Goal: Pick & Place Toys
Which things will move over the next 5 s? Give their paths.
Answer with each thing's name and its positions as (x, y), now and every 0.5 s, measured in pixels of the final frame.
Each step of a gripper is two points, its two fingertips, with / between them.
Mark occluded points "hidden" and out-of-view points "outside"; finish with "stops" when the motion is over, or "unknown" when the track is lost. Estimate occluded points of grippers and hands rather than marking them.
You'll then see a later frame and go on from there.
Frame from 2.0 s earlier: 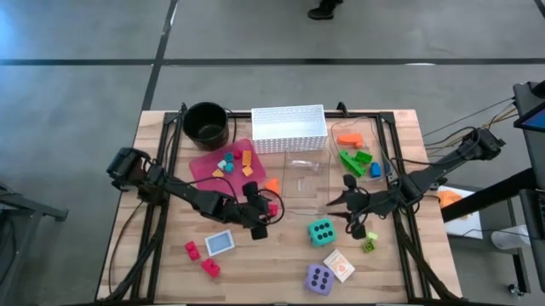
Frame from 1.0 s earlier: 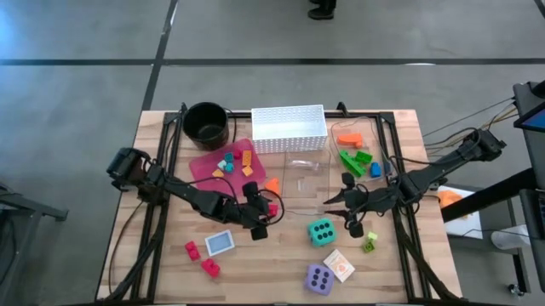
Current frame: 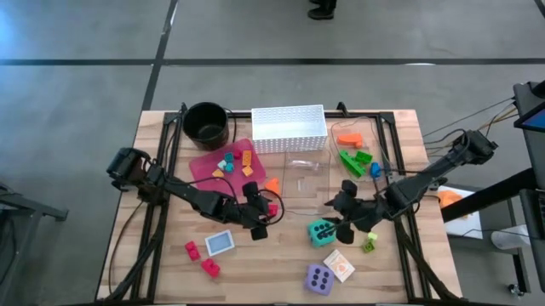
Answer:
teal die: (321, 232) (321, 232) (321, 232) (321, 232) (319, 229) (318, 232) (319, 235) (319, 239) (316, 244) (312, 246) (308, 230)
robot's right gripper: (323, 218)/(325, 206) (322, 242)/(321, 217) (331, 246)/(326, 223) (330, 242)/(323, 219) (327, 240)/(320, 218) (326, 245)/(319, 222) (327, 250)/(320, 227) (325, 254)/(318, 230) (324, 255)/(317, 232) (320, 260)/(312, 236) (317, 245)/(307, 220)

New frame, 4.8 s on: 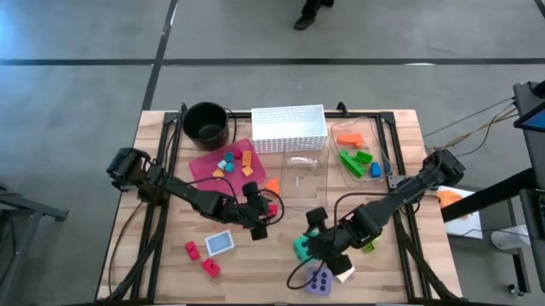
teal die: (307, 246) (308, 207) (308, 178) (305, 184) (300, 184) (297, 182) (301, 187) (301, 191) stops
robot's left gripper: (272, 201)/(275, 215) (272, 201)/(275, 215) (272, 201)/(275, 215) (272, 201)/(275, 215) (278, 169)/(284, 182) (288, 163)/(294, 176) (293, 165)/(299, 177) (290, 163)/(296, 175) (280, 160)/(287, 173) (280, 161)/(287, 174) (281, 168)/(287, 180)
robot's right gripper: (318, 258)/(308, 234) (314, 208)/(309, 183) (310, 185)/(309, 162) (307, 195)/(304, 173) (302, 194)/(299, 171) (302, 193)/(300, 170) (302, 193)/(299, 170) (302, 193)/(299, 170) (314, 208)/(313, 183) (317, 264)/(313, 236) (312, 289)/(312, 262)

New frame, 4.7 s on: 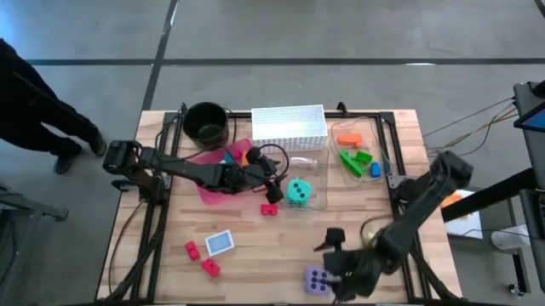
purple die: (318, 281) (318, 281) (318, 280) (317, 279) (318, 282) (318, 286) (311, 273) (310, 202) (306, 179) hidden hidden
robot's left gripper: (280, 163)/(287, 175) (282, 172)/(287, 185) (281, 179)/(287, 192) (281, 187)/(287, 200) (282, 190)/(287, 204) (282, 190)/(287, 204) (278, 182)/(283, 197) (263, 170)/(268, 185) (267, 159)/(274, 173) (293, 147)/(298, 160) (302, 151)/(307, 164)
robot's right gripper: (317, 279)/(314, 250) (311, 292)/(313, 265) (313, 296)/(316, 269) (315, 292)/(323, 267) (318, 298)/(322, 272) (317, 303)/(320, 276) (311, 294)/(313, 266) (310, 214)/(318, 188) (307, 196)/(310, 173) (305, 179)/(308, 157) (302, 173)/(305, 152)

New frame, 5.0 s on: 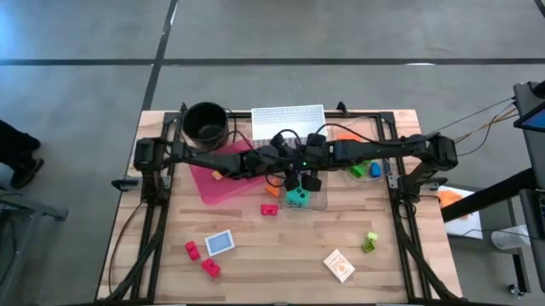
robot's left gripper: (302, 151)/(307, 164) (299, 152)/(303, 164) (299, 150)/(304, 163) (302, 150)/(306, 163) (293, 149)/(297, 161) (290, 147)/(295, 159) (277, 149)/(282, 161) (264, 176)/(267, 189) (260, 192)/(262, 205) stops
robot's right gripper: (302, 173)/(305, 152) (305, 177)/(306, 155) (306, 179)/(307, 157) (297, 177)/(299, 155) (297, 179)/(295, 157) (298, 178)/(297, 156) (312, 188)/(312, 165) (322, 211)/(321, 188) (322, 212)/(321, 189) stops

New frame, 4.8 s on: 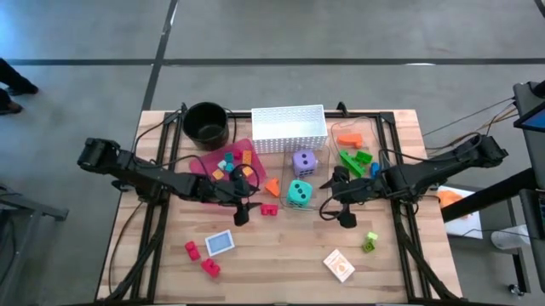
robot's right gripper: (322, 213)/(320, 189) (315, 216)/(313, 193) (331, 241)/(327, 219) (337, 265)/(343, 248) (335, 274)/(347, 254) (333, 277)/(345, 257) (334, 276)/(347, 256) stops

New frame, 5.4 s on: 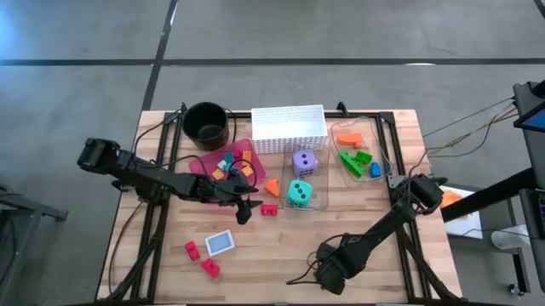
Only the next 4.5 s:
white and orange card box: hidden (332, 259) (314, 223) (300, 179) (296, 146) (291, 114) (290, 116) (290, 118) (291, 122) (290, 124)
robot's left gripper: (259, 191)/(262, 203) (258, 191)/(262, 203) (249, 187)/(253, 198) (245, 181)/(249, 192) (243, 169)/(249, 180) (243, 169)/(249, 180) (247, 134)/(256, 144) (280, 112)/(288, 122) (276, 113)/(284, 122) (281, 120)/(286, 132)
robot's right gripper: (335, 274)/(343, 256) (333, 274)/(339, 256) (315, 248)/(320, 230) (296, 160)/(303, 144) (295, 126)/(301, 112) (287, 125)/(292, 110) (287, 128)/(290, 112) (286, 130)/(289, 114) (290, 131)/(291, 116) (293, 136)/(291, 120)

